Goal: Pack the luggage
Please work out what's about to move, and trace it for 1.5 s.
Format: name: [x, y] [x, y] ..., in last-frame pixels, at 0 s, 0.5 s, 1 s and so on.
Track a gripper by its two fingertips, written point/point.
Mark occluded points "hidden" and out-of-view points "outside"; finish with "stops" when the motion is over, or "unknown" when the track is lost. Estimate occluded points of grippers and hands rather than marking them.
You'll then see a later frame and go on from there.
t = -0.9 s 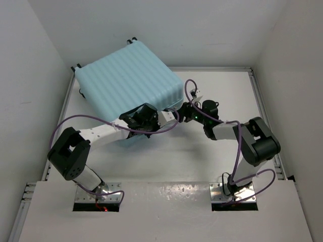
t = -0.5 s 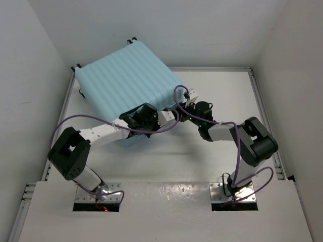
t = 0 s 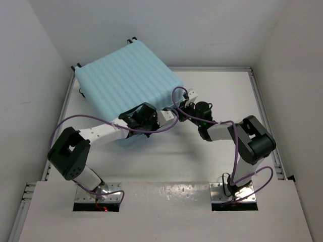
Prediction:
robot's left gripper: [154, 129]/[154, 130] [149, 131]/[149, 131] [147, 129]/[147, 130] [146, 128]/[147, 129]
robot's right gripper: [173, 109]/[173, 109] [173, 110]/[173, 110] [176, 108]/[176, 108] [184, 99]/[184, 99]

